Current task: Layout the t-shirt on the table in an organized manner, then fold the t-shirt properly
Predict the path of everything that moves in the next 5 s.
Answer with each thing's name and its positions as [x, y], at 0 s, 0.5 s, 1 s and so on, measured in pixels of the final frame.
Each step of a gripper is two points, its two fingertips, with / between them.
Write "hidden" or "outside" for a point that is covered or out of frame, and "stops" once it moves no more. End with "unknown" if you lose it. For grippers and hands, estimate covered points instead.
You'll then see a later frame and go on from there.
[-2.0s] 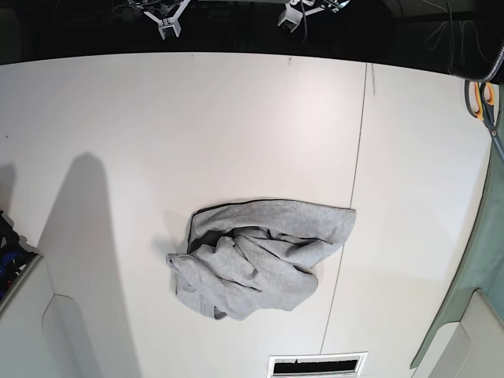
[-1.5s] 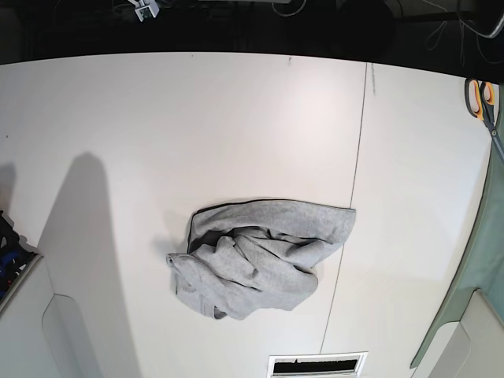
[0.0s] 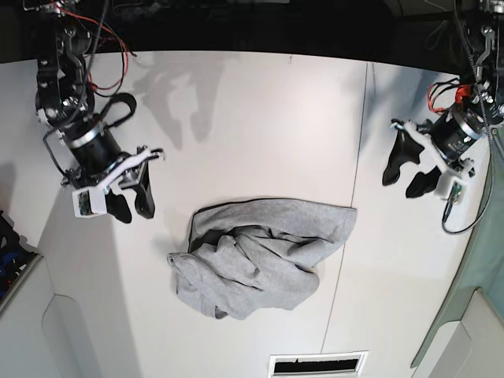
grey t-shirt: [257, 255] [260, 255] [263, 255] [263, 257] [262, 269] [255, 254] [240, 241] [226, 236] [220, 235] [227, 233] [241, 226]
robot's left gripper: [403, 192]/[378, 180] [357, 226]/[334, 218] [339, 223]/[337, 223] [378, 243]/[376, 243] [438, 295]/[436, 294] [463, 321]/[461, 320] [412, 209]/[403, 207] [416, 217]/[400, 215] [401, 212]/[396, 211] [383, 150]/[382, 150] [360, 118]/[358, 117]
robot's right gripper: [159, 213]/[140, 218] [188, 281]/[168, 282] [192, 273]/[191, 273] [155, 314]/[154, 314] [105, 336]/[104, 336] [34, 321]/[33, 321] [90, 186]/[66, 181] [122, 219]/[98, 213] [159, 234]/[158, 234] [228, 341]/[227, 341] [302, 305]/[280, 317]

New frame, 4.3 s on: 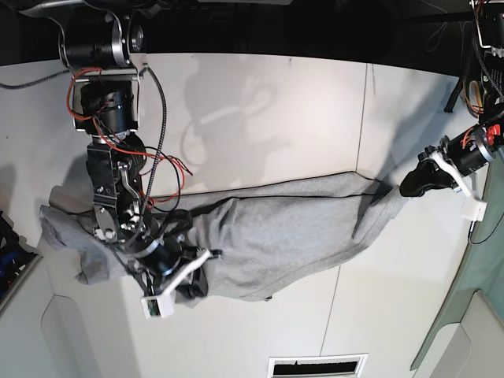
grey t-shirt: [219, 235] [240, 232] [243, 217] [243, 217] [243, 217] [243, 217] [246, 221] [253, 222] stops
robot's left gripper: [400, 191]/[399, 191] [358, 111]/[357, 110] [374, 140]/[363, 131] [411, 183]/[391, 170] [416, 176]/[397, 166] [417, 175]/[397, 164] [418, 173]/[398, 163] [421, 174]/[401, 162] [419, 174]/[400, 163] [415, 172]/[404, 166] [409, 158]/[408, 158]
robot's right gripper: [203, 293]/[202, 293] [308, 332]/[294, 338] [210, 307]/[188, 312] [96, 247]/[77, 244] [61, 226]/[47, 215] [84, 233]/[83, 232] [111, 350]/[110, 349] [124, 310]/[99, 304] [129, 252]/[107, 245] [143, 256]/[143, 256] [135, 259]/[135, 259]

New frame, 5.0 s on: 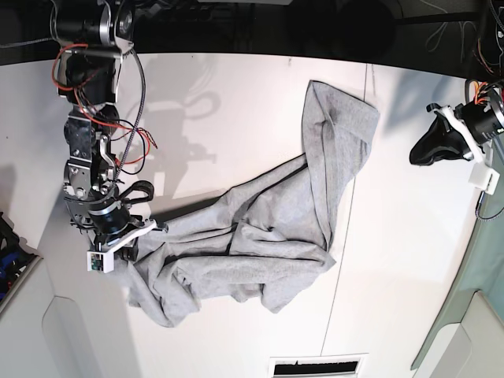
grey t-shirt: [255, 220] [252, 199] [241, 201] [229, 205] [227, 206] [235, 210] [243, 214] [244, 213] [249, 209] [224, 180] [210, 162]
robot's left gripper: [409, 158]/[408, 158] [407, 153]/[406, 153] [415, 158]/[406, 153] [416, 158]/[405, 152] [418, 176]/[407, 170] [419, 175]/[407, 168] [418, 173]/[406, 166] [346, 140]/[325, 123] [301, 128]/[300, 128] [329, 127]/[329, 126] [345, 151]/[338, 146]
robot's right gripper: [135, 259]/[135, 259] [111, 271]/[110, 271] [154, 312]/[127, 308] [100, 265]/[73, 257] [133, 281]/[131, 281] [248, 328]/[222, 332] [185, 303]/[158, 302] [231, 249]/[205, 249] [226, 241]/[224, 242] [190, 203]/[187, 204] [172, 178]/[170, 178]

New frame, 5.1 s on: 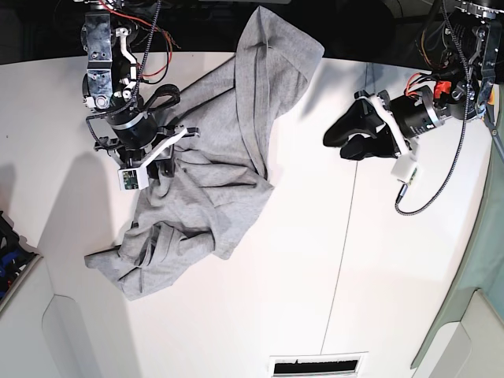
grey t-shirt: [209, 161] [186, 156] [180, 154] [180, 154] [181, 155] [193, 162] [205, 169] [216, 175] [216, 173] [216, 172] [222, 182]
robot's left gripper: [342, 155]/[325, 142] [274, 161]/[248, 143] [247, 154]/[224, 135] [273, 177]/[248, 163] [306, 204]/[281, 190] [306, 199]/[281, 185] [315, 199]/[290, 185] [365, 220]/[341, 208] [335, 197]/[313, 182] [273, 147]/[267, 143] [308, 161]/[303, 159]
robot's right gripper: [175, 178]/[166, 179] [134, 183]/[114, 179] [132, 194]/[114, 190] [201, 158]/[181, 162] [221, 125]/[201, 132] [246, 114]/[227, 121] [261, 130]/[260, 131] [330, 151]/[312, 164] [215, 256]/[194, 258] [193, 239]/[177, 239] [156, 256]/[156, 256]

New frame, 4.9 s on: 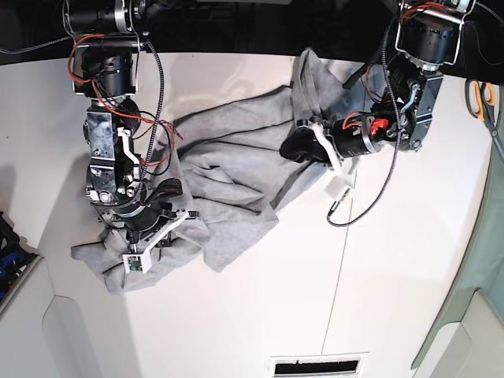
grey t-shirt: [219, 180] [232, 192] [239, 198] [241, 198] [247, 197] [247, 197] [248, 195] [250, 193] [251, 193] [252, 195] [248, 197]
robot's left gripper: [292, 149]/[287, 147] [340, 181]/[334, 179] [340, 181]/[333, 178] [335, 217]/[321, 207] [232, 215]/[209, 198] [185, 239]/[162, 224] [188, 245]/[164, 231] [178, 237]/[156, 222] [172, 220]/[156, 209] [178, 250]/[177, 250] [171, 287]/[170, 286]
robot's right gripper: [169, 245]/[168, 245] [134, 220]/[134, 220] [108, 182]/[101, 181] [85, 201]/[67, 197] [113, 213]/[97, 209] [141, 205]/[136, 205] [157, 172]/[156, 172] [161, 162]/[159, 162] [167, 163]/[165, 163] [175, 159]/[173, 159] [184, 145]/[182, 145]

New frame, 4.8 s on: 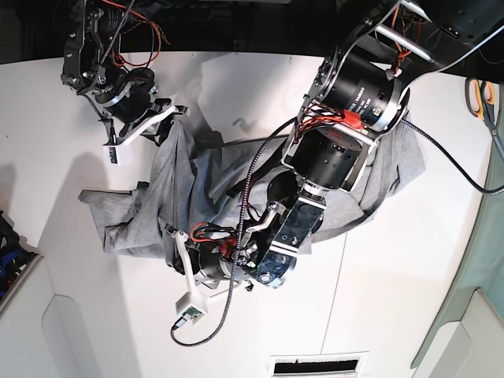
grey t-shirt: [252, 193] [240, 206] [226, 175] [231, 164] [233, 159] [233, 159] [233, 159] [233, 160] [240, 163] [244, 164] [240, 164]
robot's left gripper: [173, 271]/[173, 271] [166, 317]/[165, 316] [166, 340]/[166, 340] [158, 291]/[147, 282] [211, 261]/[197, 251] [244, 206]/[230, 194] [317, 125]/[299, 118] [270, 117]/[251, 116] [270, 115]/[269, 115] [332, 149]/[330, 148] [308, 149]/[295, 136]
robot's right gripper: [182, 142]/[181, 142] [191, 149]/[189, 150] [201, 117]/[199, 119] [185, 135]/[183, 136] [126, 164]/[98, 165] [74, 134]/[54, 129] [120, 140]/[101, 136] [129, 139]/[110, 136] [117, 145]/[117, 145] [69, 224]/[68, 224] [61, 245]/[55, 244]

